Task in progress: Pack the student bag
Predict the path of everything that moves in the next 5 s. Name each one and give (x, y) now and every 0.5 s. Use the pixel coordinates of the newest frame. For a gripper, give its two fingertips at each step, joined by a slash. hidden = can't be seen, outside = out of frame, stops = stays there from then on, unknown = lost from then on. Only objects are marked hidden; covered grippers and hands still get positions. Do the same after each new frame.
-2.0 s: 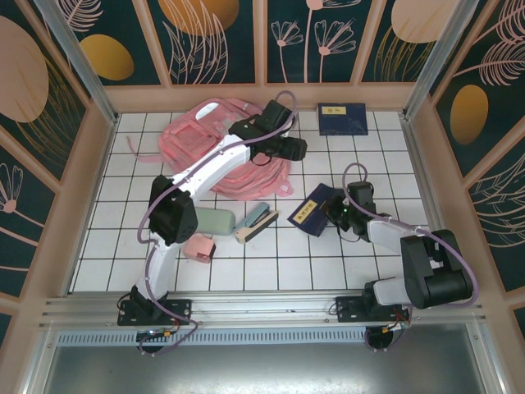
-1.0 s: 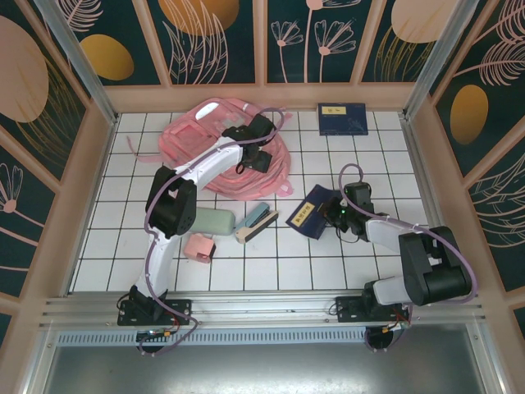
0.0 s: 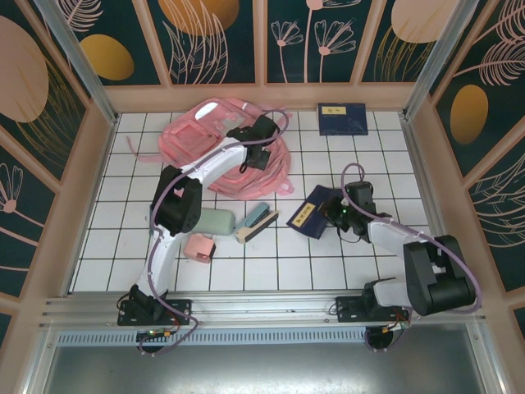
pink backpack: (225, 149) (229, 149) (238, 150) (247, 151) (249, 149) (249, 148) (247, 147) (239, 143) (226, 150) (222, 148) (222, 147)
thin navy notebook with yellow label: (315, 212) (324, 188) (304, 171) (285, 154) hidden hidden hidden hidden hidden hidden hidden
robot's left gripper: (251, 160)/(251, 160) (244, 127)/(244, 127) (258, 125)/(259, 125) (253, 115)/(253, 115) (255, 114)/(256, 114) (255, 112)/(255, 112) (253, 113)/(253, 113) (233, 110)/(233, 110) (228, 100)/(249, 101) (268, 114)/(282, 109) (266, 122)/(280, 118)
robot's right gripper: (321, 209)/(323, 211) (326, 184)/(327, 186) (306, 166)/(308, 168) (288, 151)/(289, 153) (259, 141)/(259, 142) (246, 128)/(252, 140) (262, 142)/(271, 156) (326, 137)/(335, 149) (365, 118)/(373, 132) (371, 107)/(378, 122) (369, 104)/(374, 119)

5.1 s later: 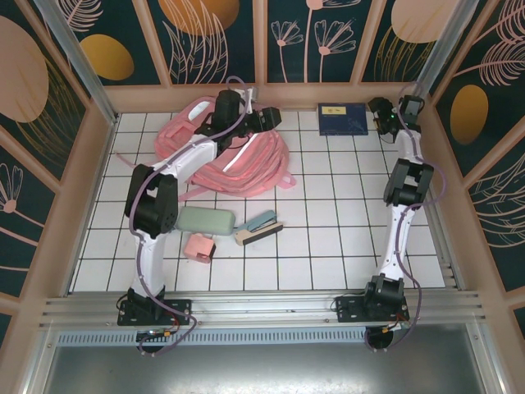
thick navy book with yellow label: (342, 119) (320, 124) (297, 130) (297, 130) (297, 130) (307, 141) (325, 161) (325, 169) (323, 174) (325, 175) (329, 176)
robot's left gripper: (265, 119)/(279, 115) (256, 122)/(271, 119) (249, 122)/(264, 119) (246, 118)/(262, 115) (248, 122)/(263, 118) (249, 124)/(264, 121) (271, 163)/(285, 157) (292, 173)/(300, 162) (305, 181)/(309, 173) (310, 178)/(311, 176) (311, 177)/(311, 177)
robot's right gripper: (367, 104)/(373, 119) (322, 119)/(332, 131) (301, 140)/(313, 150) (320, 111)/(329, 122) (303, 123)/(308, 129) (309, 136)/(310, 136) (328, 155)/(328, 155) (330, 157)/(330, 157) (326, 171)/(326, 171) (326, 167)/(326, 167) (329, 168)/(333, 177)

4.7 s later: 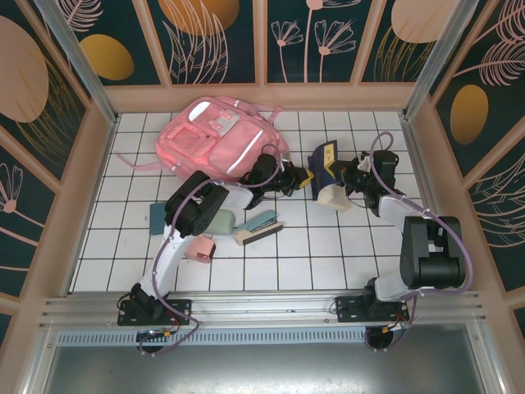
thick navy book with yellow label: (326, 174) (330, 178) (329, 179) (323, 176) (322, 169) (320, 161) (309, 156) (291, 189) (304, 206) stops
robot's left gripper: (311, 177)/(311, 177) (310, 178)/(310, 178) (312, 167)/(312, 167) (305, 169)/(305, 169) (303, 153)/(303, 153) (297, 150)/(297, 150) (292, 147)/(292, 147) (289, 153)/(289, 153) (269, 168)/(279, 162) (283, 204)/(297, 201) (291, 202)/(300, 199)
robot's right gripper: (326, 167)/(326, 167) (339, 169)/(348, 183) (344, 176)/(356, 193) (331, 182)/(333, 204) (337, 168)/(333, 184) (331, 160)/(331, 175) (319, 166)/(320, 181) (318, 161)/(315, 172) (322, 173)/(329, 185) (323, 200)/(333, 213) (315, 195)/(326, 208)

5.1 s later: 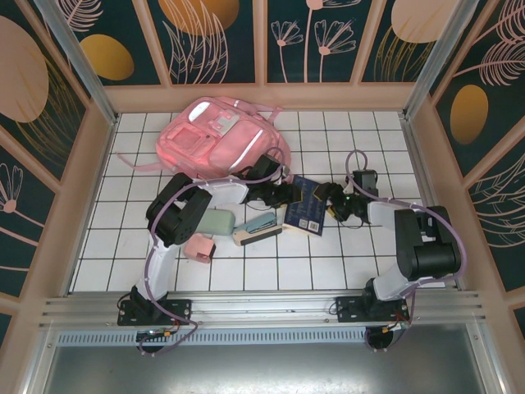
thick navy book with yellow label: (305, 206) (305, 208) (310, 204) (315, 196) (319, 191) (324, 189) (321, 183) (322, 187) (324, 191) (333, 193) (337, 195)
robot's left gripper: (292, 203)/(300, 200) (296, 203)/(300, 201) (308, 198)/(309, 198) (311, 189)/(312, 188) (308, 189)/(312, 186) (287, 184)/(299, 175) (304, 190)/(311, 178) (306, 183)/(307, 181) (307, 187)/(308, 186) (287, 152)/(303, 150) (250, 152)/(268, 157)
robot's right gripper: (314, 194)/(325, 207) (313, 190)/(320, 204) (321, 190)/(329, 203) (328, 191)/(334, 206) (331, 191)/(331, 193) (339, 185)/(339, 186) (335, 179)/(335, 180) (335, 181)/(336, 182) (322, 187)/(324, 191) (337, 190)/(338, 192) (337, 192)/(339, 194)

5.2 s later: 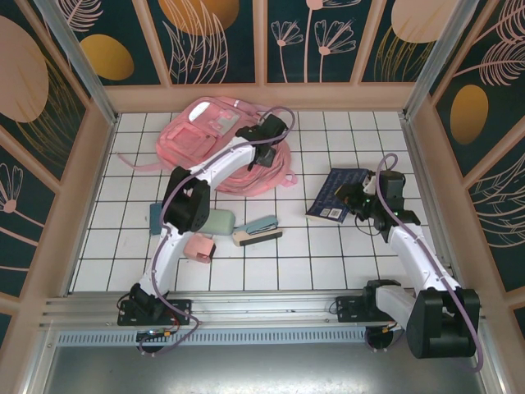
pink backpack: (223, 146) (222, 146) (231, 148) (239, 151) (244, 153) (248, 152) (247, 152) (246, 152) (244, 153) (240, 155) (238, 156)
thick navy book with yellow label: (337, 195) (336, 197) (323, 182) (304, 165) (277, 151) hidden hidden hidden hidden hidden hidden
robot's left gripper: (245, 152)/(262, 158) (253, 155)/(253, 155) (247, 132)/(247, 132) (248, 118)/(248, 118) (249, 115)/(250, 115) (253, 111)/(253, 111) (249, 108)/(249, 107) (248, 111)/(249, 111) (247, 118)/(247, 118) (244, 125)/(245, 125) (244, 130)/(244, 130)
robot's right gripper: (337, 193)/(338, 195) (335, 194)/(336, 196) (327, 188)/(328, 190) (306, 161)/(307, 163) (272, 146)/(273, 148) (248, 135)/(249, 137) (240, 128)/(249, 141) (276, 139)/(285, 151) (278, 194)/(292, 193) (246, 204)/(259, 199) (238, 214)/(250, 208)

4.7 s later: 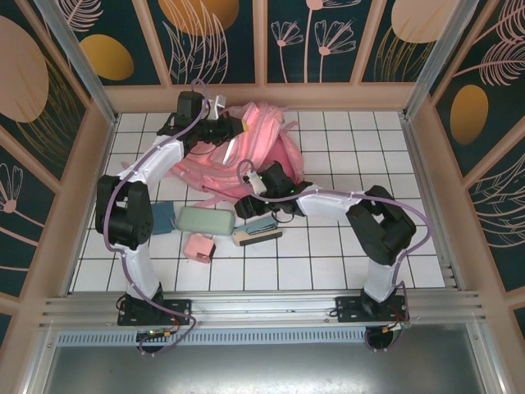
pink backpack: (238, 156) (238, 156) (238, 157) (238, 157) (238, 157) (238, 157) (238, 156) (241, 153) (251, 153) (261, 158) (271, 162)
blue and cream stapler: (258, 231) (258, 232) (259, 233) (260, 236) (262, 242) (263, 248) (268, 241) (285, 213) (301, 193) hidden hidden
robot's left gripper: (244, 128)/(244, 128) (243, 129)/(244, 129) (243, 129)/(244, 129) (243, 129)/(244, 129) (243, 129)/(244, 129) (243, 129)/(244, 129) (242, 128)/(242, 128) (241, 119)/(241, 119) (265, 118)/(266, 118) (270, 117)/(271, 117) (271, 117)/(271, 117)
robot's right gripper: (238, 210)/(250, 205) (244, 216)/(257, 211) (230, 225)/(244, 218) (245, 230)/(262, 223) (253, 250)/(273, 240) (258, 262)/(275, 245) (262, 259)/(273, 248) (284, 214)/(297, 210) (294, 180)/(306, 184) (285, 156)/(294, 165) (271, 136)/(277, 147)

